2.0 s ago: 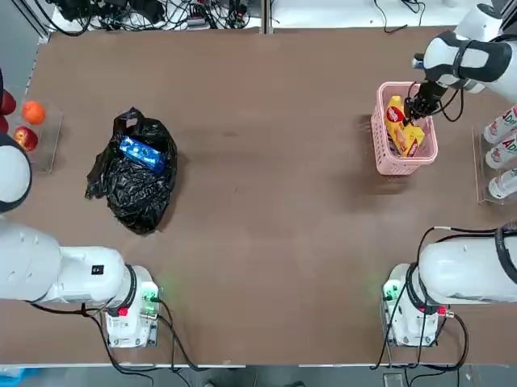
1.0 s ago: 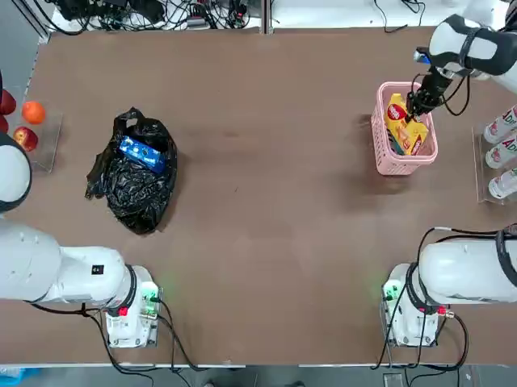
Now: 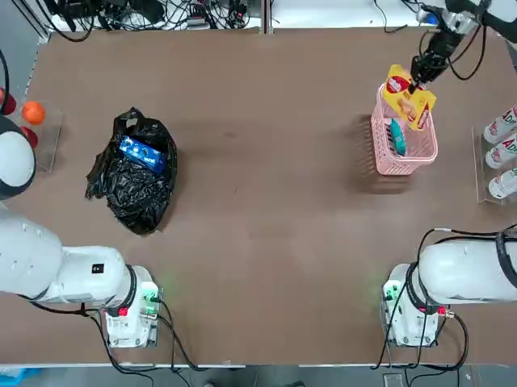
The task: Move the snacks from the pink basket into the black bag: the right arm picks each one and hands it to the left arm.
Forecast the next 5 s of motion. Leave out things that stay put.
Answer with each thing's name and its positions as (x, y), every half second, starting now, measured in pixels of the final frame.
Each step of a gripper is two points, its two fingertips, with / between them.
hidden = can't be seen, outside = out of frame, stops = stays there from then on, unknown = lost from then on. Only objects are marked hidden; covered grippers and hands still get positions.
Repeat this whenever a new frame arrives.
yellow biscuit box: (409, 98) (375, 86) (341, 75) (308, 64) (293, 64) (285, 64) (283, 65) (281, 65) (281, 65) (276, 66) (272, 73)
left gripper: outside outside outside (159, 42)/(166, 18) (181, 51)/(192, 25) (204, 45)/(215, 21) (224, 38)/(234, 15) (234, 33)/(244, 13) (238, 30)/(249, 11) (242, 35)/(254, 16) (239, 51)/(258, 29)
right gripper: (410, 92)/(420, 90) (377, 81)/(387, 80) (344, 70)/(355, 69) (311, 60)/(322, 58) (295, 60)/(307, 58) (287, 61)/(298, 59) (284, 61)/(295, 59) (284, 61)/(294, 59) (283, 62)/(294, 59) (279, 64)/(289, 61) (274, 69)/(284, 67)

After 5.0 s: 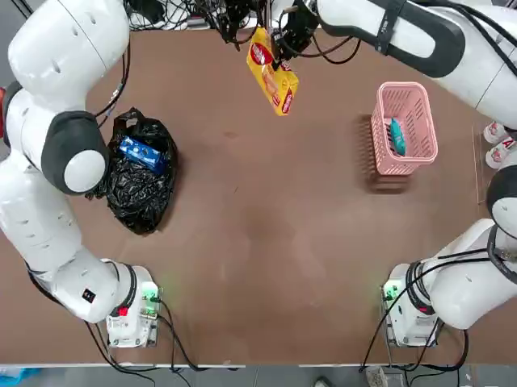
yellow biscuit box: (272, 73) (269, 78) (269, 80) (268, 82) (267, 83) (265, 84) (258, 83) (228, 87) (177, 94) (133, 116) (132, 139)
left gripper: (239, 51)/(258, 29) (235, 56)/(258, 33) (240, 56)/(261, 34) (243, 61)/(259, 43) (246, 65)/(257, 51) (247, 69)/(254, 58) (241, 67)/(246, 59) (213, 73)/(217, 65) (160, 82)/(164, 75) (115, 107)/(120, 101) (114, 131)/(119, 126)
right gripper: (274, 69)/(284, 67) (271, 73)/(281, 70) (271, 75)/(281, 72) (269, 76)/(279, 72) (268, 77)/(278, 73) (265, 78)/(276, 73) (260, 78)/(272, 73) (258, 76)/(283, 67) (281, 64)/(306, 57) (329, 55)/(355, 49) (357, 63)/(382, 59)

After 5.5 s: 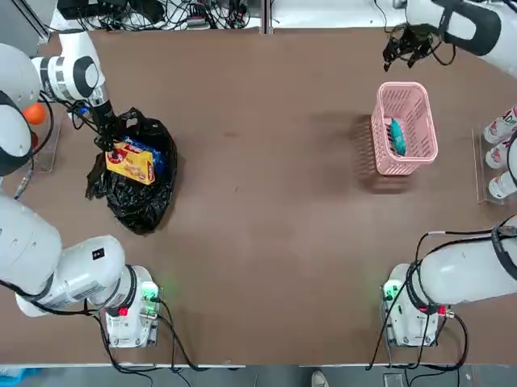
left gripper: (113, 156)/(117, 151) (109, 139)/(126, 129) (117, 98)/(132, 80) outside outside outside outside outside outside outside outside
right gripper: (385, 71)/(410, 68) (392, 94)/(414, 90) (396, 101)/(418, 98) (395, 108)/(416, 106) (394, 115)/(414, 114) (389, 124)/(406, 123) (388, 131)/(404, 130) (389, 136)/(403, 135) stops

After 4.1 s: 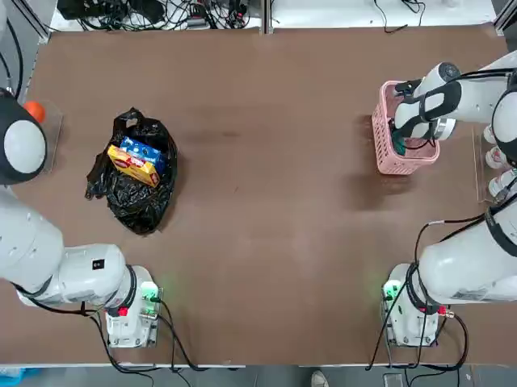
teal snack packet: (397, 137) (397, 137) (397, 137) (397, 138) (397, 138) (397, 139) (398, 136) (403, 128) (409, 117) (409, 105) (402, 87)
right gripper: (391, 137)/(404, 135) (390, 138)/(403, 136) (390, 139)/(403, 137) (391, 139)/(401, 138) (392, 140)/(400, 138) (392, 140)/(399, 139) (393, 137)/(399, 135) (396, 127)/(402, 126) (400, 116)/(407, 114) (400, 106)/(405, 102) (393, 89)/(398, 84)

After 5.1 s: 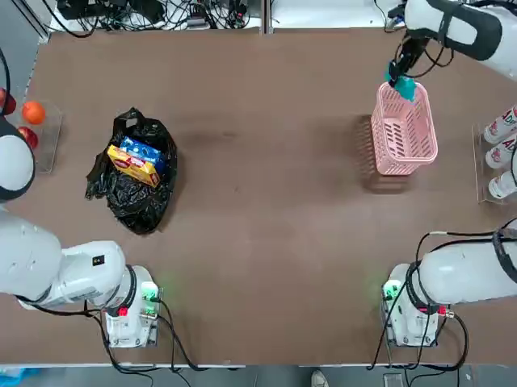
teal snack packet: (401, 83) (368, 80) (333, 75) (302, 70) (280, 68) (256, 63) (236, 57) (231, 51) (225, 51) (221, 55) (220, 54)
left gripper: outside outside outside outside outside outside (189, 55)/(200, 30) (194, 57)/(204, 31) (208, 56)/(216, 30) (211, 61)/(217, 35) (213, 61)/(218, 47)
right gripper: (392, 85)/(397, 81) (358, 79)/(365, 75) (324, 72)/(333, 68) (297, 65)/(307, 65) (280, 62)/(288, 68) (258, 61)/(263, 69) (240, 59)/(241, 68) (233, 54)/(236, 63) (226, 55)/(229, 64) (222, 59)/(224, 67) (222, 58)/(224, 67)

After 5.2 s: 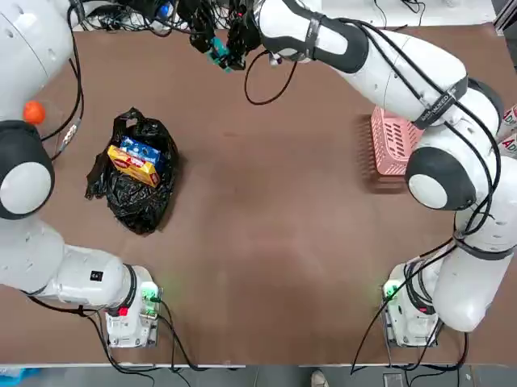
teal snack packet: (219, 54) (219, 53) (211, 63) (172, 66) (146, 103) (139, 129) (142, 143) stops
left gripper: (214, 58)/(217, 51) (214, 58)/(217, 51) (206, 63)/(210, 56) (162, 64)/(166, 57) (137, 101)/(141, 95) (131, 127)/(137, 121) (125, 132)/(143, 119) (117, 109)/(138, 91) (105, 73)/(127, 50) outside outside
right gripper: (221, 58)/(224, 67) (221, 51)/(225, 71) (225, 40)/(228, 73) (238, 38)/(246, 70) (262, 47)/(281, 73) (285, 49)/(309, 63) (312, 47)/(338, 54) (344, 50)/(370, 51) (370, 57)/(396, 55) (399, 60)/(427, 57) (427, 61)/(456, 56)

